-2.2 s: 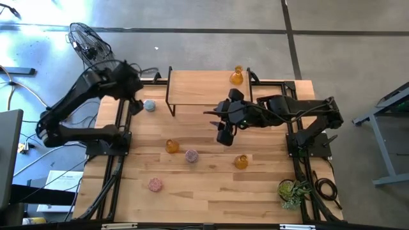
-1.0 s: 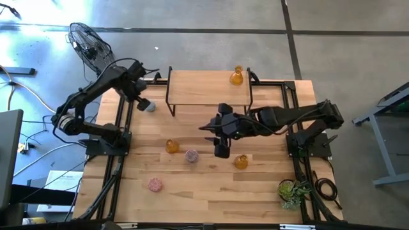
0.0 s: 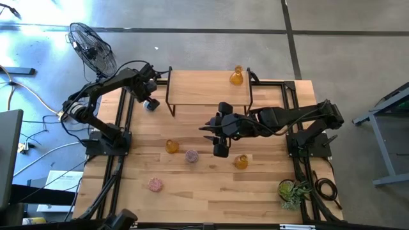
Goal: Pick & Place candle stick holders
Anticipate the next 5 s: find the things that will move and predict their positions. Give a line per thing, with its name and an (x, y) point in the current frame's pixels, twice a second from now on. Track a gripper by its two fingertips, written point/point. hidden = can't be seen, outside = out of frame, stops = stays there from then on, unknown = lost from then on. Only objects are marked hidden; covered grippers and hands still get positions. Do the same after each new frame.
robot's left gripper: (144, 101)/(154, 109) (143, 99)/(153, 107) (144, 100)/(153, 107) (144, 103)/(154, 111) (145, 104)/(155, 111) (145, 104)/(155, 111) (146, 103)/(156, 110) (146, 105)/(156, 111) (146, 106)/(154, 113) (146, 106)/(153, 112) (142, 109)/(149, 116)

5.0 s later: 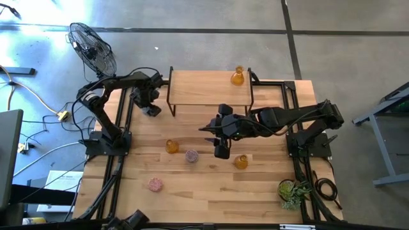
blue glass candle holder: (147, 109) (142, 113) (138, 117) (140, 118) (146, 116) (155, 111) (169, 108) (181, 89) (181, 79) (182, 79) (183, 81)
robot's left gripper: (142, 109)/(149, 116) (138, 112)/(145, 120) (132, 118)/(139, 127) (136, 117)/(142, 126) (143, 112)/(150, 122) (149, 108)/(155, 119) (167, 104)/(172, 115) (180, 88)/(184, 99) (178, 76)/(184, 84) stops
robot's right gripper: (205, 139)/(206, 128) (206, 143)/(206, 132) (206, 143)/(206, 132) (205, 143)/(206, 132) (207, 149)/(208, 137) (209, 154)/(210, 142) (209, 154)/(211, 142) (210, 154)/(212, 142) (211, 152)/(213, 140) stops

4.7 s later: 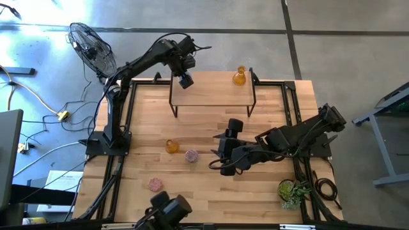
robot's left gripper: (181, 76)/(187, 84) (180, 76)/(185, 84) (180, 76)/(186, 84) (180, 76)/(186, 84) (181, 77)/(187, 86) (181, 77)/(187, 85) (182, 73)/(188, 83) (182, 73)/(189, 83) (188, 94)/(191, 108) (178, 126)/(179, 142) (164, 135)/(163, 150)
robot's right gripper: (211, 149)/(214, 137) (210, 151)/(212, 139) (209, 152)/(210, 141) (209, 153)/(210, 142) (209, 153)/(210, 142) (209, 154)/(210, 143) (209, 154)/(210, 143) (209, 154)/(211, 142) (210, 157)/(211, 145) (216, 168)/(217, 156) (219, 171)/(222, 159)

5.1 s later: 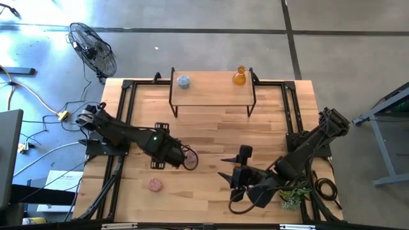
robot's left gripper: (164, 136)/(163, 151) (172, 137)/(170, 151) (171, 137)/(170, 151) (167, 141)/(167, 154) (170, 135)/(170, 149) (172, 135)/(171, 149) (172, 136)/(172, 149) (170, 134)/(170, 148) (171, 134)/(171, 147) (171, 136)/(171, 148) (172, 138)/(172, 144)
robot's right gripper: (219, 172)/(221, 160) (217, 180)/(218, 168) (220, 184)/(221, 172) (218, 184)/(220, 172) (217, 183)/(219, 171) (217, 182)/(219, 170) stops

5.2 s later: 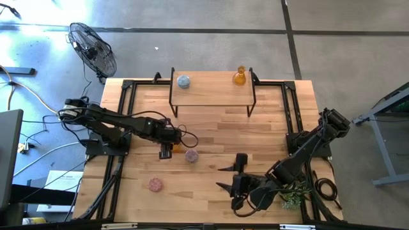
amber glass candle holder: (175, 146) (176, 146) (178, 147) (178, 147) (178, 147) (178, 147) (174, 149) (175, 149) (178, 148) (185, 151) (199, 154)
robot's left gripper: (172, 138)/(172, 145) (172, 138)/(173, 144) (172, 139)/(172, 146) (172, 139)/(172, 146) (172, 140)/(172, 146) (172, 140)/(172, 146) (171, 140)/(171, 147) (174, 143)/(173, 150) (175, 138)/(175, 146) (182, 143)/(181, 151) (196, 146)/(195, 154)
robot's right gripper: (216, 182)/(218, 170) (216, 185)/(217, 173) (216, 185)/(217, 172) (216, 186)/(217, 173) (216, 184)/(217, 172) (215, 188)/(215, 174) (211, 183)/(214, 163) (217, 163)/(227, 147) (214, 166)/(222, 149) (207, 169)/(211, 150) (203, 161)/(208, 143)

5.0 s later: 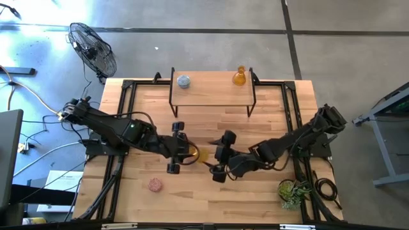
amber glass candle holder: (199, 154) (204, 155) (204, 155) (204, 156) (204, 156) (204, 156) (209, 155) (229, 154) (258, 137) (267, 104) (249, 102)
robot's left gripper: (196, 146)/(195, 154) (201, 146)/(200, 155) (203, 148)/(202, 157) (202, 148)/(200, 156) (201, 149)/(200, 157) (202, 147)/(200, 159) (207, 147)/(206, 162) (203, 147)/(203, 162) (196, 149)/(197, 162) (191, 150)/(193, 163) (190, 150)/(191, 163)
robot's right gripper: (203, 161)/(208, 143) (202, 165)/(206, 147) (199, 164)/(203, 147) (198, 164)/(202, 147) (199, 163)/(201, 149) (199, 163)/(202, 149) (203, 161)/(207, 148) (223, 158)/(229, 145) (247, 139)/(256, 127) (255, 104)/(267, 97) (238, 103)/(249, 95)

